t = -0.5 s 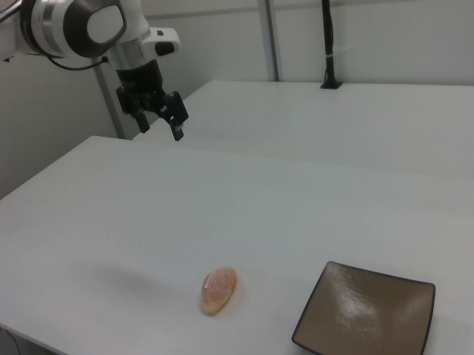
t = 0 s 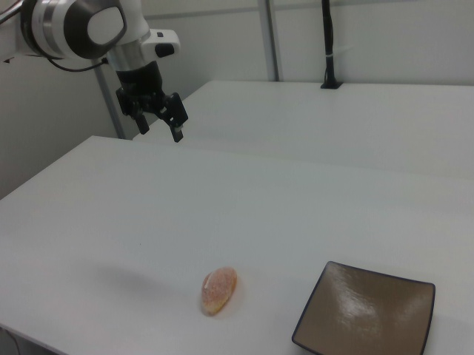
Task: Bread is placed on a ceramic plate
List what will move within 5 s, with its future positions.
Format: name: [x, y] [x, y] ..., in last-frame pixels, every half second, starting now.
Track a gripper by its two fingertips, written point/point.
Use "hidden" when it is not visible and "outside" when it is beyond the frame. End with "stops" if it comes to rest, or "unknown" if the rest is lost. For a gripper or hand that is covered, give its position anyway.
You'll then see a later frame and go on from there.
oval bread roll: [218, 291] [218, 291] [218, 291] [218, 291] [218, 291] [218, 291] [218, 291] [218, 287] [218, 282] [235, 264] [253, 246]
gripper: [179, 140]/[148, 133] [176, 147]/[145, 140] [174, 164]/[142, 157] [170, 196]/[137, 188] [176, 241]/[143, 233] [213, 276]/[180, 271] [237, 294]/[204, 289] [233, 298]/[214, 295] [232, 292]/[223, 291] [227, 242]/[218, 240] [241, 225]/[236, 224]

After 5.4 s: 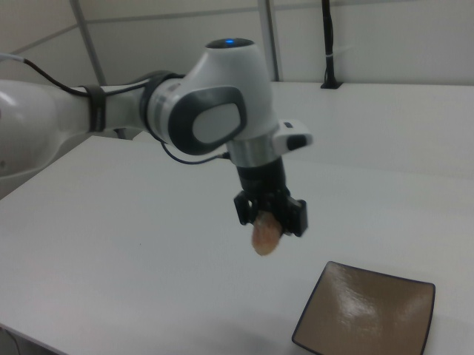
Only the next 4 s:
oval bread roll: [268, 230] [302, 262] [336, 293] [369, 324] [368, 322] stops
gripper: [281, 244]/[277, 243] [345, 292]/[339, 290] [378, 324]/[369, 323] [391, 331]/[362, 327] [401, 326]/[353, 320] [377, 280]/[328, 274] [306, 205]/[264, 195] [211, 144]/[180, 130] [153, 138]/[125, 127]

